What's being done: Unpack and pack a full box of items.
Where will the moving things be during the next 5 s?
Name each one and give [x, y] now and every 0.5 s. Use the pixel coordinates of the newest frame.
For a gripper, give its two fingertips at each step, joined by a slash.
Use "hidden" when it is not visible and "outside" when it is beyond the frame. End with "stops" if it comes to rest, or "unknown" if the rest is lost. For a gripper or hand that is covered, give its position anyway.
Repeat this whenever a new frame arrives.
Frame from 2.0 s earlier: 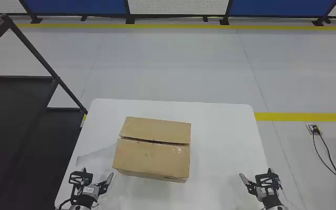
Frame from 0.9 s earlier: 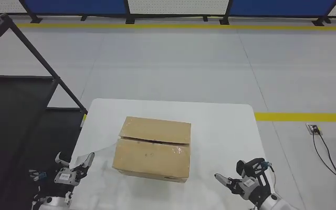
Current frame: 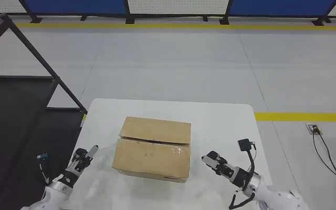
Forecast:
robot's left gripper: [83, 151]/[97, 146] [101, 153]/[109, 145] [108, 153]/[117, 147] [97, 151]/[103, 143] [94, 153]/[93, 144] [113, 161]/[111, 153] [116, 162]/[115, 155] [108, 161]/[104, 153] [106, 158]/[100, 152] [111, 158]/[102, 156] [121, 178]/[112, 179]
robot's right gripper: [203, 158]/[208, 156] [201, 157]/[204, 156] [198, 157]/[199, 157] [198, 155]/[199, 155] [199, 156]/[199, 156] [202, 158]/[199, 158] [203, 151]/[203, 152] [195, 145]/[196, 145] [204, 158]/[196, 153] [207, 191]/[198, 175] [206, 191]/[198, 175]

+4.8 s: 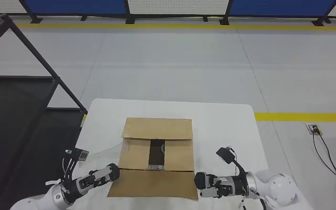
robot's left gripper: [119, 169]/[109, 169] [123, 182]/[120, 181] [124, 182]/[121, 181] [128, 182]/[129, 181] [127, 184]/[126, 186] [127, 185]/[125, 187] [130, 186]/[130, 188] [132, 190]/[133, 191] [136, 193]/[140, 196] [136, 190]/[140, 194] [106, 162]/[100, 161]
robot's right gripper: [203, 195]/[196, 179] [209, 165]/[201, 161] [208, 156]/[202, 157] [184, 138]/[185, 148] [177, 116]/[181, 128] [175, 108]/[180, 120] [173, 99]/[176, 114] [169, 95]/[179, 111] [173, 94]/[184, 111] [178, 91]/[188, 108] [179, 95]/[182, 108]

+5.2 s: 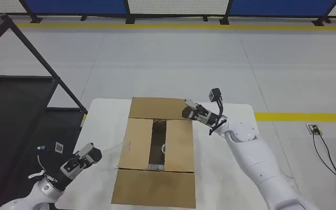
brown cardboard box: [157, 150] [157, 150] [157, 150] [158, 150] [160, 150] [166, 152] stops
robot's left gripper: [99, 151]/[91, 144] [103, 148]/[96, 136] [106, 133]/[107, 116] [118, 131]/[123, 115] [125, 130]/[132, 116] [131, 133]/[138, 120] [108, 127]/[107, 114] [100, 132]/[97, 120] [96, 141]/[92, 132] [96, 142]/[91, 134] [94, 143]/[86, 133]
robot's right gripper: [186, 100]/[184, 111] [191, 100]/[187, 112] [205, 103]/[196, 114] [209, 108]/[201, 120] [213, 109]/[204, 121] [210, 108]/[201, 119] [177, 119]/[179, 127] [171, 121]/[176, 129] [152, 135]/[166, 140] [150, 127]/[157, 135] [136, 117]/[143, 125]

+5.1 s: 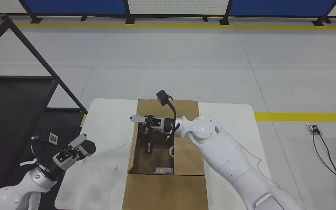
robot's left gripper: [94, 144]/[84, 135] [99, 155]/[78, 157] [116, 159]/[110, 159] [111, 160]/[108, 156] [98, 152]/[84, 145] [89, 159]/[69, 151] [95, 168]/[77, 155] [105, 160]/[92, 143] [97, 158]/[81, 142] [97, 161]/[81, 145] [89, 163]/[74, 146]
robot's right gripper: [132, 118]/[140, 125] [113, 117]/[124, 124] [108, 123]/[119, 129] [117, 119]/[126, 122] [117, 129]/[129, 134] [116, 129]/[128, 135] [116, 128]/[128, 134] [115, 129]/[128, 134] [115, 128]/[128, 133] [115, 129]/[129, 134] [108, 134]/[125, 137]

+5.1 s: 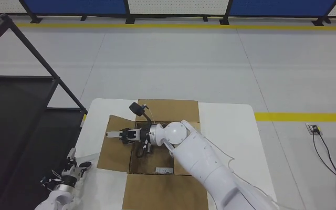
robot's left gripper: [88, 164]/[72, 147] [87, 164]/[69, 152] [89, 163]/[66, 155] [87, 160]/[62, 153] [83, 152]/[57, 146] [77, 143]/[46, 138] [90, 136]/[57, 130] [146, 149]/[138, 135] [162, 153]/[163, 136] [153, 148]/[154, 131] [161, 148]/[166, 130]
robot's right gripper: [107, 134]/[124, 137] [104, 137]/[122, 140] [103, 137]/[123, 141] [103, 140]/[124, 144] [103, 135]/[122, 137] [119, 126]/[130, 129] [141, 122]/[146, 120] [197, 131]/[197, 121] [214, 136]/[211, 127] [209, 133]/[209, 124] [226, 124]/[221, 115]

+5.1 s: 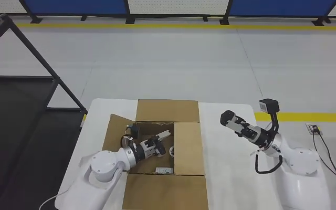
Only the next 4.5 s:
robot's left gripper: [163, 148]/[169, 131] [172, 149]/[179, 132] [177, 145]/[183, 129] [187, 140]/[195, 125] [192, 139]/[202, 126] [171, 136]/[177, 123] [135, 140]/[136, 124] [123, 141]/[121, 126] [143, 137]/[143, 125] [169, 147]/[178, 134]
robot's right gripper: [228, 124]/[223, 115] [236, 125]/[229, 117] [243, 125]/[234, 117] [261, 124]/[248, 116] [264, 125]/[250, 117] [252, 127]/[239, 117] [240, 124]/[229, 115] [234, 122]/[224, 114] [237, 123]/[227, 114] [245, 123]/[233, 115]

